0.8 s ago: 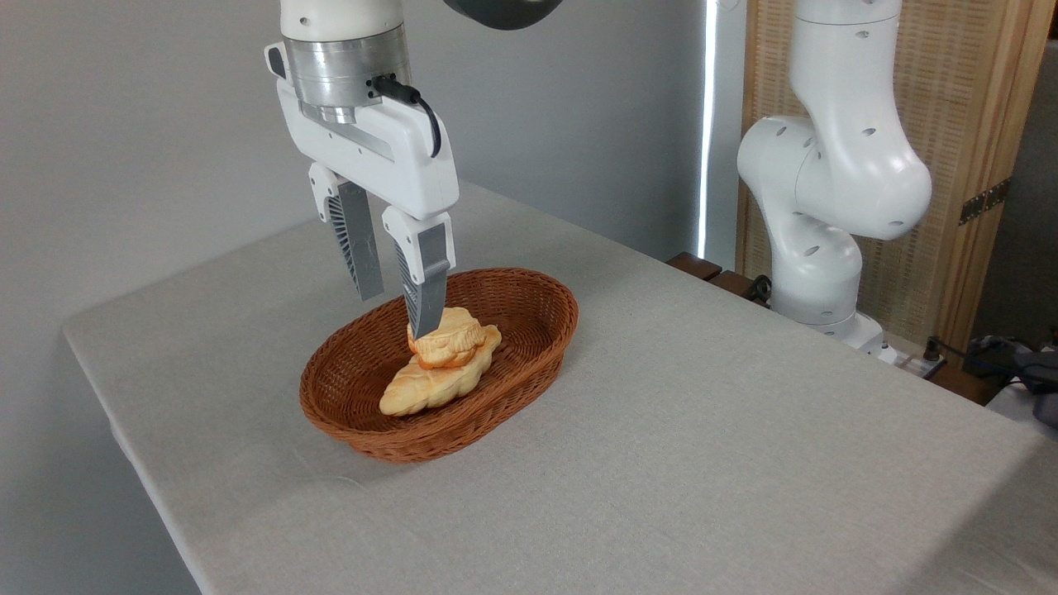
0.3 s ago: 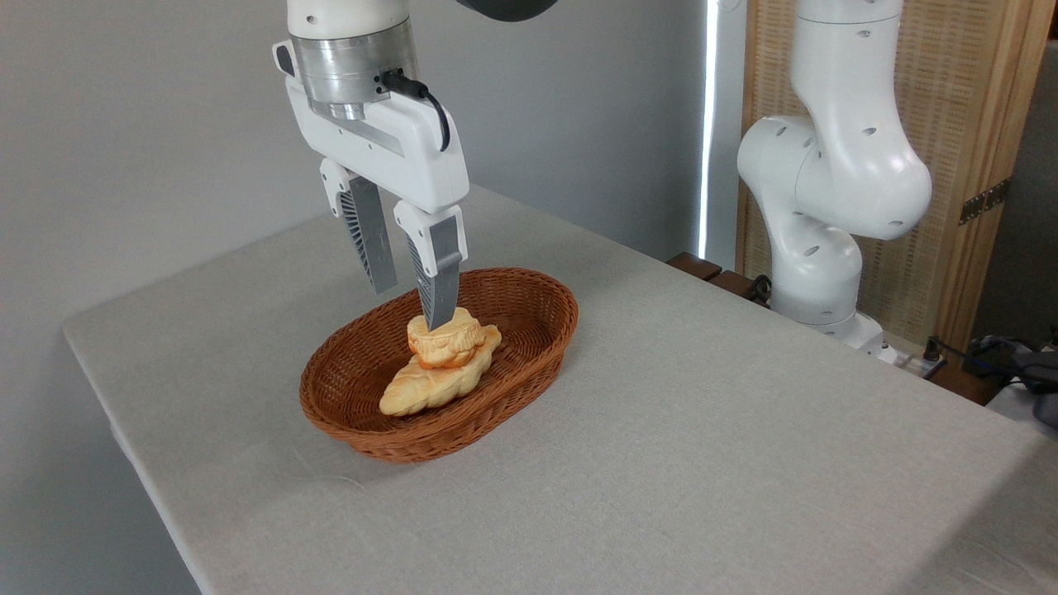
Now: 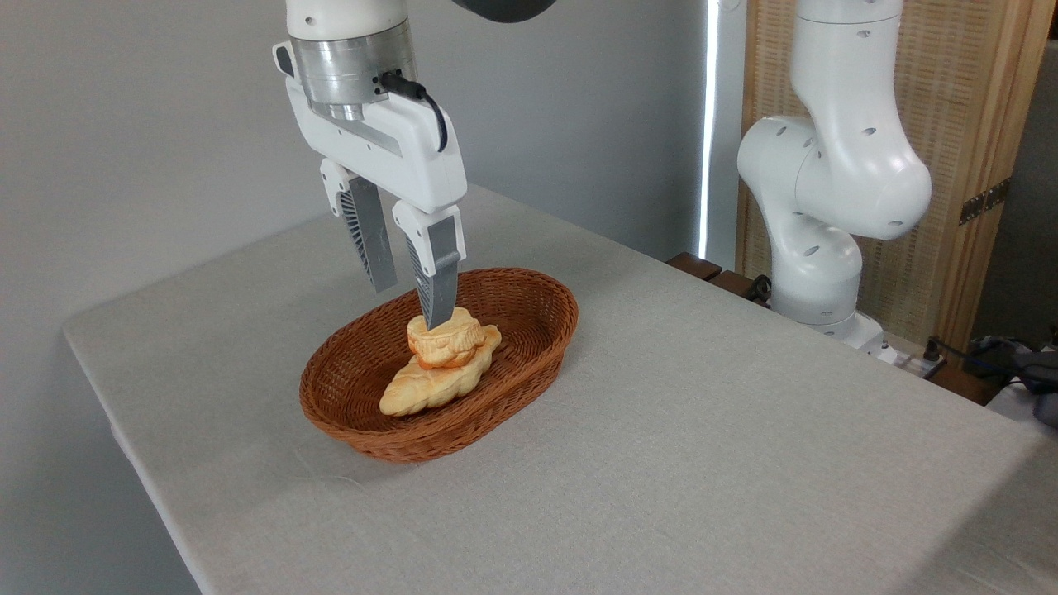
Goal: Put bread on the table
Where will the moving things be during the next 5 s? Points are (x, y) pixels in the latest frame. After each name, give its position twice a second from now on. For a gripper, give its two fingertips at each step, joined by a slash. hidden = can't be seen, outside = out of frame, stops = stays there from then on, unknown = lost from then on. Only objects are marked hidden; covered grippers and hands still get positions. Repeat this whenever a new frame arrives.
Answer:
round knotted bread bun: (445, 339) (445, 339) (445, 339) (445, 339) (447, 339) (448, 339) (448, 340) (448, 340) (442, 336) (459, 349) (458, 386)
robot gripper: (433, 329)/(382, 293) (446, 321)/(408, 289) (450, 337)/(413, 303) (452, 348)/(417, 315) (456, 353)/(421, 323) (458, 355)/(423, 326) (455, 352)/(425, 327) (450, 349)/(428, 331) (444, 342)/(424, 325) (456, 352)/(442, 332) (450, 391)/(441, 366)

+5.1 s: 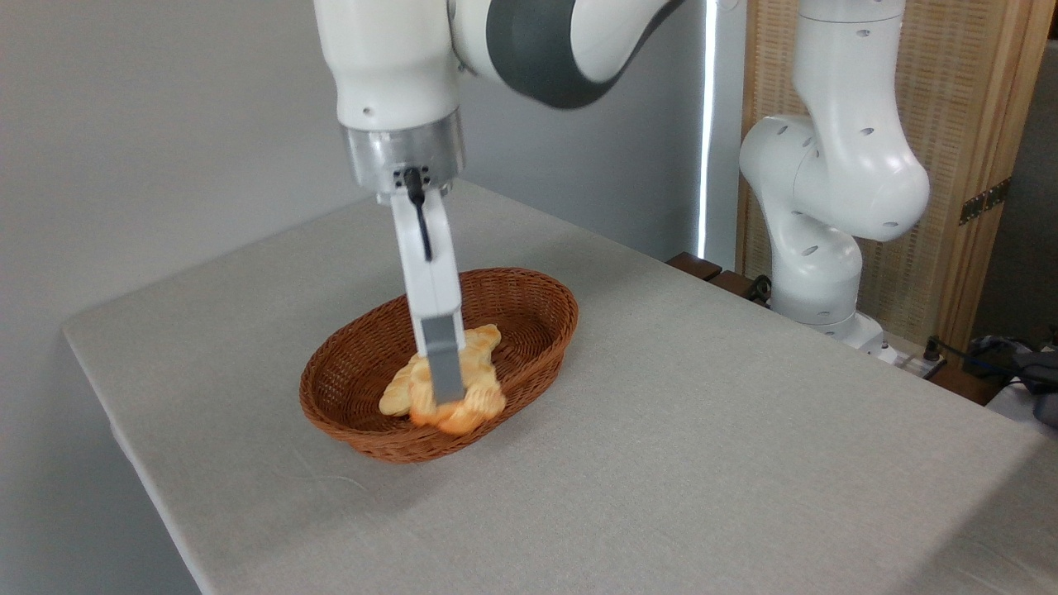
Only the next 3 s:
round knotted bread bun: (456, 395) (465, 424) (473, 450) (409, 489) (357, 494) stops
robot gripper: (448, 400)/(440, 374) (459, 434)/(450, 405) (468, 464)/(457, 427) (469, 471)/(453, 416) (467, 457)/(445, 405) (452, 386)/(408, 346) (443, 344)/(385, 311)

